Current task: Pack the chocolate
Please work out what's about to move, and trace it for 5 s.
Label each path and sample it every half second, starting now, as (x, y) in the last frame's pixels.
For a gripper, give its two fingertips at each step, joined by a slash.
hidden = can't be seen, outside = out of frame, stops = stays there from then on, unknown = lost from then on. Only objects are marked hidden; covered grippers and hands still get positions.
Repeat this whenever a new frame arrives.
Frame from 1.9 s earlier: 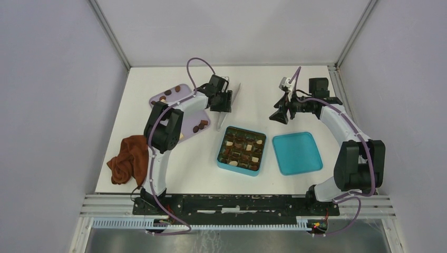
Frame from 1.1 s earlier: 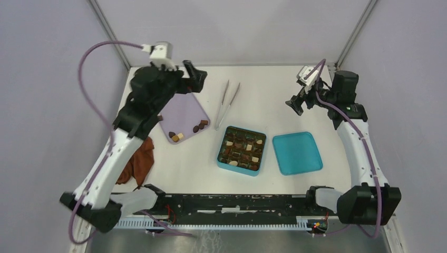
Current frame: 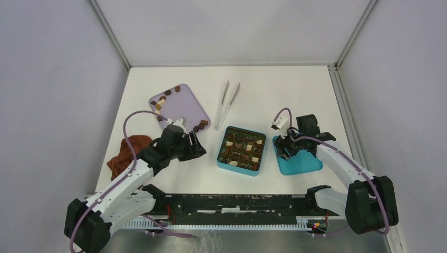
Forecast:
teal box lid: (298, 153) (298, 152) (299, 152) (303, 149) (308, 147) (310, 145) (312, 136) (311, 138) (294, 121) (283, 114) (280, 110)
robot's left gripper: (195, 154)/(205, 151) (202, 161)/(212, 160) (207, 164)/(216, 164) (216, 165)/(225, 165) (210, 156)/(220, 156) (202, 151)/(213, 150) (197, 145)/(212, 144) (214, 141)/(225, 143) (238, 136)/(251, 138) (265, 122)/(281, 123) (279, 113)/(280, 113)
robot's right gripper: (277, 154)/(283, 146) (273, 153)/(277, 149) (274, 149)/(277, 147) (280, 147)/(283, 146) (275, 147)/(289, 138) (279, 144)/(292, 135) (288, 138)/(288, 138) (289, 134)/(289, 134) (279, 112)/(279, 112) (273, 99)/(273, 99) (273, 97)/(273, 97)

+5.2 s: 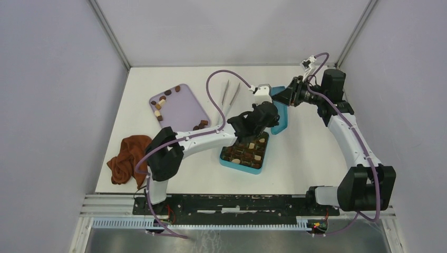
teal box lid: (279, 110) (239, 92) (226, 95) (219, 97) (224, 91) (239, 90) (249, 104) (251, 124) (256, 128) (261, 132) (255, 140)
teal box of chocolates: (244, 149) (244, 149) (244, 149) (244, 149) (244, 149) (244, 149) (244, 149) (244, 149) (253, 151) stops
robot's left gripper: (275, 112)/(276, 112) (232, 91)/(232, 91) (211, 98)/(211, 97) (216, 100)/(216, 100) (219, 105)/(221, 91) (196, 113)/(207, 103) (192, 137)/(207, 136) (208, 150)/(209, 150) (228, 161)/(228, 161) (222, 158)/(224, 159) (208, 149)/(221, 151)
robot's right gripper: (272, 97)/(275, 96) (273, 108)/(279, 86) (249, 124)/(248, 101) (230, 110)/(231, 101) (235, 102)/(235, 101) (258, 96)/(259, 95) (261, 117)/(261, 116) (262, 127)/(263, 127) (266, 128)/(266, 128) (274, 129)/(274, 129) (267, 138)/(267, 137)

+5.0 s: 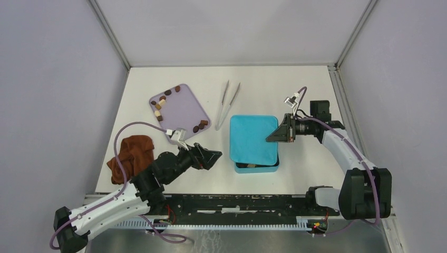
robot's left gripper: (208, 149)/(221, 152) (212, 154)/(225, 156) (219, 155)/(232, 156) (225, 156)/(236, 157) (228, 157)/(238, 159) (233, 156)/(242, 158) (236, 154)/(244, 155) (236, 155)/(244, 156) (236, 154)/(245, 155) stops
robot's right gripper: (266, 139)/(266, 138) (265, 143)/(265, 142) (266, 145)/(266, 145) (268, 146)/(268, 146) (270, 144)/(270, 144) (271, 144)/(272, 143) (272, 140)/(273, 140) (274, 138)/(278, 137) (279, 128)/(283, 125) (272, 151)/(270, 144) (261, 174)/(259, 172)

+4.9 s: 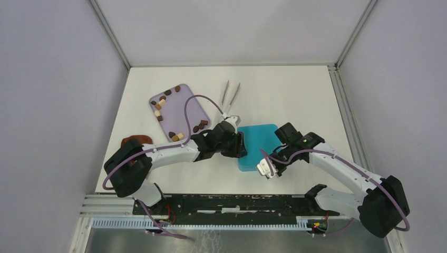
robot's left gripper: (238, 152)/(247, 153) (239, 151)/(247, 153) (239, 151)/(248, 153) (240, 152)/(249, 153) (241, 151)/(250, 153) (243, 151)/(251, 152) (243, 151)/(252, 152) (238, 136)/(248, 137) (228, 150)/(232, 150) (239, 151)/(243, 151) (227, 145)/(239, 145)
robot's right gripper: (262, 173)/(260, 170) (259, 166)/(258, 164) (260, 173)/(259, 171) (262, 168)/(262, 165) (269, 153)/(268, 143) (276, 138)/(285, 127) (278, 138)/(282, 135) (279, 136)/(281, 135) (279, 136)/(281, 135) stops

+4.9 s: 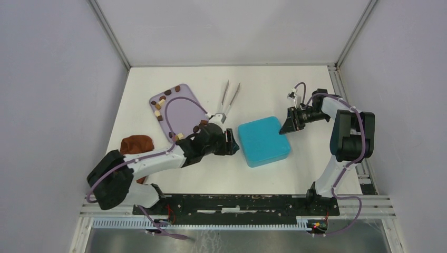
teal box lid: (265, 140) (265, 140) (265, 140) (265, 140) (265, 140) (265, 140) (261, 142) (255, 145) (256, 144) (258, 144) (260, 143)
teal box of chocolates: (265, 143) (265, 143) (265, 143) (265, 143) (265, 143) (265, 143) (261, 144) (255, 147) (256, 147) (258, 146) (260, 145)
robot's left gripper: (228, 146)/(239, 147) (238, 140)/(253, 139) (240, 141)/(254, 139) (241, 140)/(255, 138) (240, 130)/(255, 129) (224, 144)/(228, 144) (226, 150)/(228, 150) (221, 152)/(223, 152) (228, 147)/(230, 147) (230, 146)/(232, 146) (231, 145)/(234, 145)
robot's right gripper: (280, 133)/(282, 132) (279, 133)/(282, 132) (279, 132)/(281, 130) (279, 125)/(284, 122) (288, 112)/(293, 108) (288, 126)/(290, 125) (279, 131)/(280, 130) (269, 135)/(271, 133) (273, 134)/(276, 130) (275, 120)/(283, 110) (270, 132)/(276, 126)

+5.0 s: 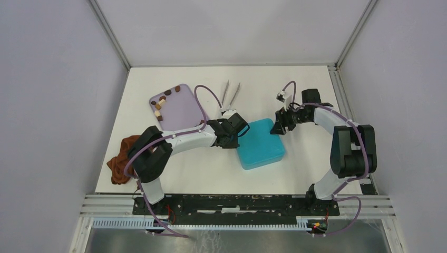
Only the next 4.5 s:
robot's left gripper: (232, 145)/(234, 145) (228, 145)/(234, 145) (219, 140)/(232, 138) (230, 144)/(242, 142) (237, 144)/(249, 142) (238, 143)/(249, 141) (238, 143)/(249, 140) (238, 143)/(249, 140) (237, 143)/(249, 141) (230, 140)/(240, 138)
robot's right gripper: (270, 132)/(276, 126) (271, 130)/(276, 126) (271, 130)/(275, 126) (271, 129)/(275, 126) (274, 126)/(280, 119) (277, 118)/(277, 114) (277, 142)/(277, 142) (273, 110)/(273, 110) (271, 123)/(271, 123) (278, 117)/(279, 115)

